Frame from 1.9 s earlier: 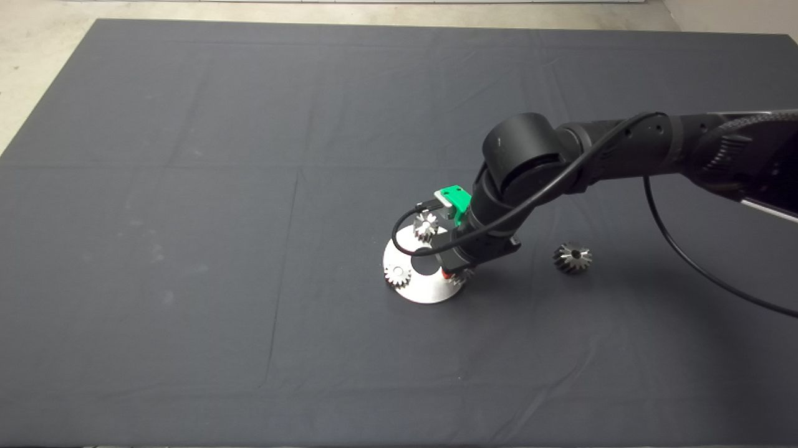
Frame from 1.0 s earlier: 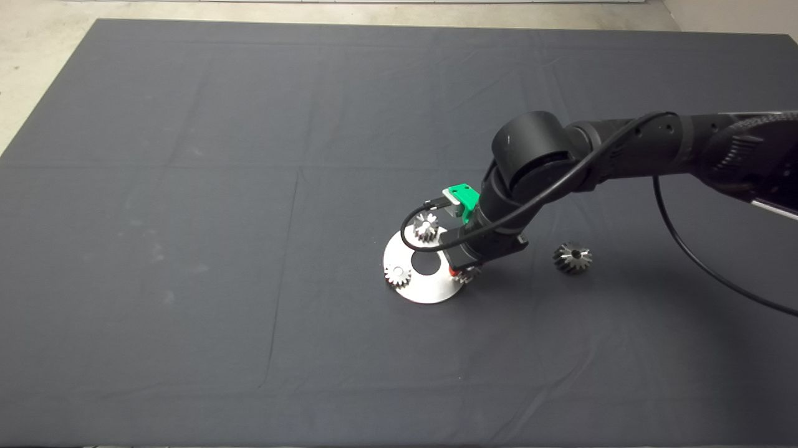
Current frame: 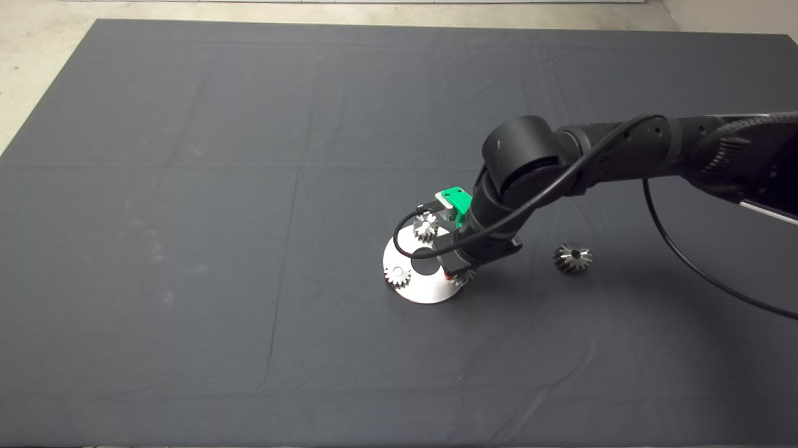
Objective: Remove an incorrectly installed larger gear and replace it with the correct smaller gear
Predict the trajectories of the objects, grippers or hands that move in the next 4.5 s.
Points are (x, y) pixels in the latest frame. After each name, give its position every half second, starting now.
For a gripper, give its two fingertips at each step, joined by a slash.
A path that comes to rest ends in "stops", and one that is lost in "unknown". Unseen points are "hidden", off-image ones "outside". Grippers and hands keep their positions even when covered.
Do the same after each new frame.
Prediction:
small silver gear: (461, 275) (459, 277) (458, 278) (456, 281) (451, 288) stops
robot's left gripper: outside outside outside outside outside outside outside outside outside outside/(25, 428)
robot's right gripper: (452, 275)/(470, 269) (451, 279)/(468, 273) (451, 279)/(469, 273) (447, 285)/(468, 278) (442, 293)/(463, 285) (437, 303)/(461, 292) (441, 299)/(468, 287) (474, 223)/(506, 209) (566, 247)/(604, 225) (626, 277)/(667, 264)

